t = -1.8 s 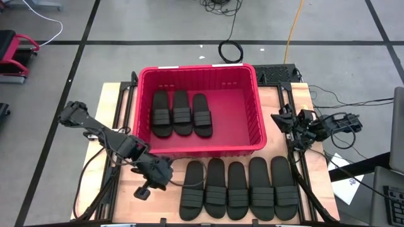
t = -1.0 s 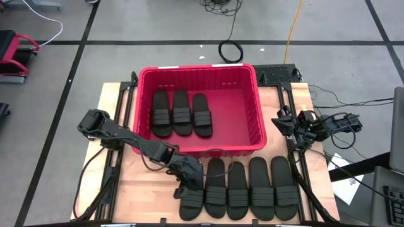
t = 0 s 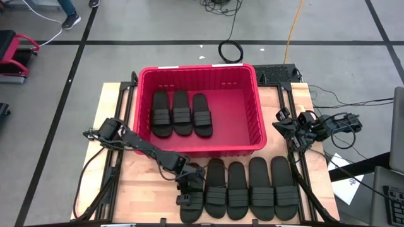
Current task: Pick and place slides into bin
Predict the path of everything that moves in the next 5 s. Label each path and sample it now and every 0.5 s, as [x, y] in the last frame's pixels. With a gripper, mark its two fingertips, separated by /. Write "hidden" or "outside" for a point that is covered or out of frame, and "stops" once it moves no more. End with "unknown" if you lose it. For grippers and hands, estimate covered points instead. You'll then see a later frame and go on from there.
black slide sandal: [192, 193] [197, 167] [201, 134] [205, 86] [213, 90] [219, 100] [222, 108] [222, 111] [222, 112] stops
robot's left gripper: [190, 198]/[189, 206] [190, 203]/[190, 204] [202, 142]/[202, 142] [206, 97]/[206, 98] [214, 102]/[214, 102] [216, 114]/[216, 114] [220, 121]/[220, 121] [221, 120]/[221, 120] [219, 120]/[219, 120] [220, 116]/[219, 119] [221, 107]/[218, 113]
robot's right gripper: [277, 122]/[277, 122] [277, 122]/[277, 122] [276, 123]/[276, 123] [275, 123]/[275, 123] [271, 117]/[271, 117] [271, 113]/[271, 113] stops

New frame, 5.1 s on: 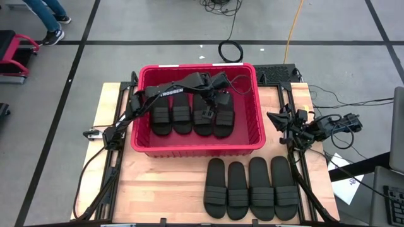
robot's left gripper: [221, 105]/[219, 112] [236, 115]/[236, 115] [234, 116]/[234, 116] [227, 90]/[227, 90] [190, 93]/[190, 93] [174, 93]/[174, 93] [166, 80]/[167, 80] [170, 88]/[170, 89] [169, 89]/[169, 89] stops
robot's right gripper: [270, 112]/[270, 112] [271, 112]/[271, 112] [271, 111]/[271, 111] [278, 109]/[278, 109] [287, 92]/[287, 92] [276, 86]/[276, 86] [255, 74]/[255, 74] [226, 84]/[226, 84] [234, 103]/[234, 103] [237, 108]/[237, 108] [239, 113]/[239, 113]

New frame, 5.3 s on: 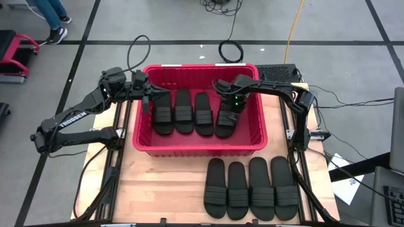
robot's right gripper: [239, 110]/[239, 110] [231, 113]/[231, 113] [231, 106]/[231, 106] [241, 96]/[241, 96] [254, 123]/[254, 123] [266, 145]/[266, 145] [284, 163]/[284, 162] [288, 177]/[285, 169] [286, 187]/[281, 179] [287, 193]/[283, 187] [288, 195]/[286, 190]

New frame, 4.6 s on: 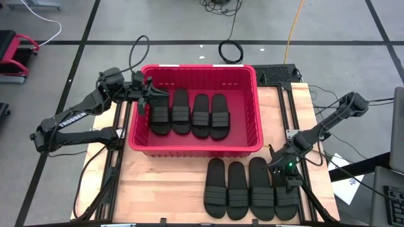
black slide sandal: [285, 189] [285, 189] [287, 192] [283, 193] [260, 170] [235, 125] [234, 84] [231, 88] [228, 94] [226, 106] [227, 116]
robot's left gripper: [168, 95]/[168, 96] [168, 95]/[168, 96] [168, 95]/[168, 95] [168, 95]/[168, 95] [168, 95]/[168, 95] [168, 95]/[168, 95] [168, 93]/[168, 94] [168, 89]/[168, 89] [168, 88]/[168, 89] [167, 83]/[168, 84] [167, 83]/[168, 84]
robot's right gripper: [287, 195]/[283, 188] [288, 195]/[286, 191] [291, 198]/[291, 198] [293, 201]/[293, 201] [265, 178]/[265, 177] [243, 132]/[243, 131] [237, 92]/[237, 92] [233, 85]/[233, 85] [228, 102]/[228, 101] [228, 113]/[227, 112] [227, 120]/[227, 120]

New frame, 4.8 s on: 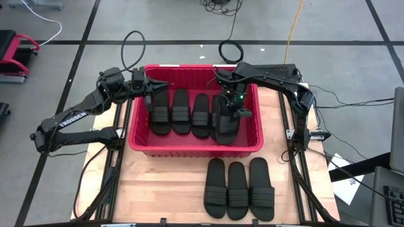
robot's right gripper: [231, 120]/[230, 120] [226, 122]/[226, 122] [225, 124]/[225, 123] [222, 121]/[222, 121] [221, 120]/[220, 118] [219, 111]/[217, 106] [222, 100]/[221, 97] [261, 129]/[261, 128] [274, 166]/[272, 160] [272, 186]/[267, 179] [267, 192]/[262, 186]

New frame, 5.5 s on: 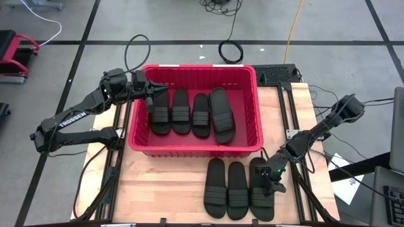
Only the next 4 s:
black slide sandal: [261, 189] [263, 198] [250, 166] [237, 134] [221, 105] [208, 93] [204, 103] [201, 108] [201, 112]
robot's right gripper: [264, 197]/[261, 192] [268, 201]/[268, 201] [278, 202]/[278, 202] [246, 137]/[246, 137] [225, 98]/[225, 97] [209, 95]/[209, 95] [209, 108]/[209, 107] [204, 112]/[204, 112] [203, 117]/[203, 117]

